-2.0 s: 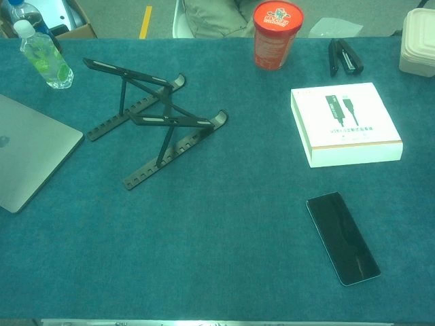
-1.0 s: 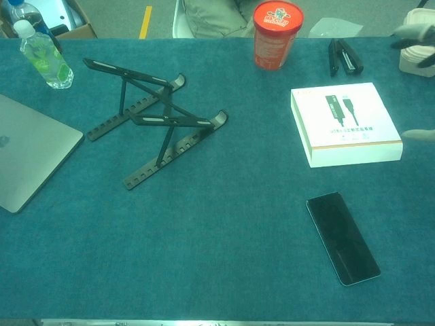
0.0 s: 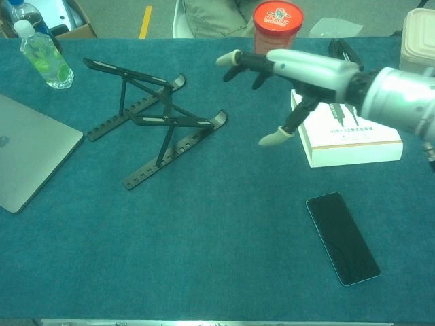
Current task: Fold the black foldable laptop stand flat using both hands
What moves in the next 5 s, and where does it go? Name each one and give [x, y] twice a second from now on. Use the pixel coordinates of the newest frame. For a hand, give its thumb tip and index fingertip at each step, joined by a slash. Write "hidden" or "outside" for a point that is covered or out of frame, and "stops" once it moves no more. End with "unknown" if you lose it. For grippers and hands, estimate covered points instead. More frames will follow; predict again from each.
black foldable laptop stand: [158, 122] [158, 122] [158, 122] [156, 125] [160, 144] [175, 158] [175, 158] [176, 156] [176, 146] [175, 134] [175, 129]
right robot hand: [259, 143]/[217, 62] [206, 139]/[160, 65] [173, 151]/[127, 86] [177, 175]/[124, 113] [216, 189]/[157, 127] [242, 187]/[181, 118] [235, 174]/[176, 99] [226, 150]/[174, 81] [213, 112]/[170, 41] [218, 83]/[181, 9] [228, 71]/[193, 0]

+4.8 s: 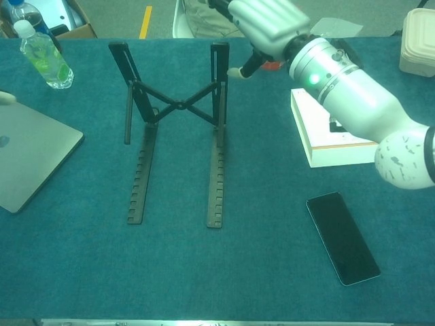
right robot hand: [228, 72]/[193, 0] [229, 71]/[193, 0] [231, 68]/[198, 0] [238, 65]/[210, 0] [241, 74]/[214, 0] [225, 78]/[194, 0] [214, 75]/[183, 0] stops
left robot hand: [0, 160]/[16, 101] [51, 177]/[84, 122] [91, 188]/[134, 135] [106, 184]/[147, 134] [116, 178]/[153, 132] [121, 172]/[157, 128] [130, 167]/[164, 125] [141, 162]/[173, 123] [136, 162]/[168, 126] [126, 162]/[152, 139] [146, 143]/[171, 123]

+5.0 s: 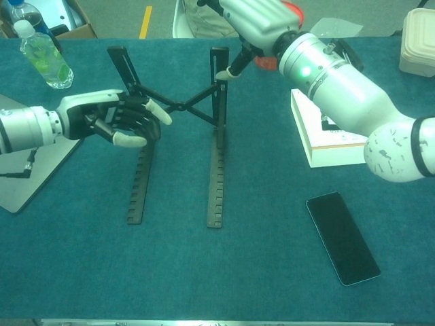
small dark handheld device: hidden hidden hidden [330, 18] [322, 31] [322, 30] [322, 30] [322, 31] hidden hidden [322, 29]
right robot hand: [215, 76]/[184, 0] [215, 77]/[183, 0] [212, 80]/[180, 0] [213, 81]/[181, 0] [222, 85]/[191, 6] [224, 76]/[195, 2] [226, 75]/[198, 0] [232, 77]/[212, 0] [247, 85]/[230, 4] [262, 124]/[230, 36] [263, 152]/[230, 80]
left robot hand: [146, 143]/[171, 123] [148, 134]/[170, 116] [141, 134]/[159, 120] [145, 126]/[160, 111] [139, 134]/[156, 120] [144, 147]/[163, 132] [148, 155]/[171, 140] [144, 152]/[167, 136] [139, 143]/[160, 128] [148, 140]/[167, 125] [140, 136]/[157, 120]
human hand on the right: outside outside outside [318, 20]/[329, 22] [313, 31]/[324, 35] [313, 30]/[325, 34] [312, 29]/[325, 33] [312, 29]/[325, 33] outside outside [310, 26]/[324, 31]

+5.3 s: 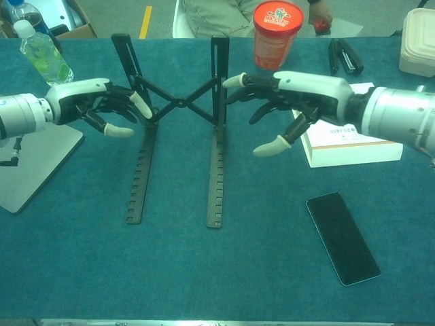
black foldable laptop stand: [176, 124] [176, 124] [176, 124] [176, 124] [176, 124] [176, 124] [176, 124] [176, 129] [176, 150] [178, 166] [178, 166]
right robot hand: [254, 153]/[223, 85] [233, 158]/[207, 94] [225, 149]/[204, 90] [226, 145]/[206, 87] [241, 123]/[216, 49] [258, 88]/[229, 12] [250, 71]/[226, 1] [228, 92]/[206, 18] [228, 137]/[196, 62] [246, 154]/[205, 79] [252, 152]/[203, 81]
left robot hand: [133, 133]/[150, 117] [123, 130]/[140, 113] [118, 128]/[135, 112] [114, 128]/[131, 112] [108, 124]/[125, 107] [102, 122]/[118, 105] [93, 120]/[108, 102] [75, 112]/[90, 94] [59, 102]/[72, 84] [56, 102]/[70, 80] [64, 120]/[86, 83]
human hand on the right: [310, 24]/[324, 29] [311, 27]/[324, 31] [309, 15]/[327, 13] [298, 6]/[305, 6] [238, 1]/[231, 5] [237, 2]/[230, 6] [236, 2]/[229, 7] [233, 2]/[226, 7] stops

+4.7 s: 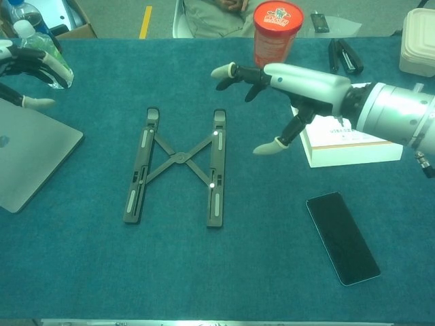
right robot hand: [254, 151]/[211, 75] [251, 153]/[198, 85] [248, 153]/[192, 95] [245, 159]/[189, 107] [237, 165]/[185, 116] [230, 171]/[181, 124] [227, 171]/[178, 127] [225, 171]/[174, 127] [220, 169]/[168, 125] [218, 169]/[167, 126] [216, 169]/[165, 126]
left robot hand: [55, 103]/[70, 79] [69, 131]/[96, 85] [89, 147]/[122, 98] [109, 155]/[142, 109] [117, 158]/[149, 112] [121, 159]/[152, 114] [123, 162]/[156, 116] stops
human hand on the right: [235, 3]/[230, 10] [231, 2]/[223, 9] [226, 2]/[220, 12] [212, 7]/[206, 26] [216, 14]/[214, 32] [222, 19]/[228, 33] [220, 16]/[231, 28] [221, 17]/[232, 28] [226, 13]/[236, 26] [229, 13]/[239, 27] [229, 15]/[239, 29]
human hand on the left: [230, 1]/[239, 8] [227, 1]/[236, 7] [222, 2]/[230, 10] [217, 6]/[226, 21] [222, 14]/[229, 30] [228, 19]/[236, 35] [229, 13]/[244, 31] [231, 13]/[245, 31] [234, 11]/[248, 28] [236, 16]/[248, 30] [236, 21]/[247, 34]

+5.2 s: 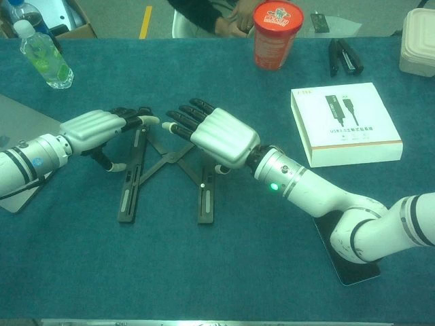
black foldable laptop stand: [170, 165] [167, 166] [164, 168] [161, 168] [161, 169] [161, 169] [161, 169] [161, 169] [161, 169] [160, 169] [157, 170]
right robot hand: [215, 169]/[162, 125] [206, 167]/[148, 121] [198, 165]/[145, 120] [188, 165]/[135, 119] [187, 162]/[135, 109] [193, 166]/[132, 116] [205, 173]/[135, 141] [189, 180]/[118, 164] [190, 183]/[120, 173] [188, 185]/[121, 176] [185, 188]/[119, 177]
left robot hand: [126, 166]/[159, 121] [130, 169]/[162, 123] [133, 170]/[159, 123] [133, 173]/[155, 124] [106, 153]/[134, 103] [56, 123]/[74, 62] [13, 119]/[19, 52] outside outside outside outside
human hand on the right: [229, 16]/[239, 29] [228, 17]/[238, 30] [228, 17]/[238, 31] [228, 17]/[238, 31] [227, 19]/[237, 31] [224, 12]/[232, 23] [225, 9]/[229, 18] [224, 12]/[228, 18] [224, 13]/[229, 20] [224, 6]/[225, 18] [226, 8]/[228, 20]
human hand on the left: [236, 21]/[247, 35] [235, 22]/[246, 36] [235, 22]/[246, 36] [235, 22]/[246, 36] [235, 22]/[245, 37] [232, 13]/[245, 28] [230, 6]/[248, 22] [228, 6]/[245, 20] [229, 3]/[247, 22] [230, 7]/[248, 23] [230, 7]/[247, 24]

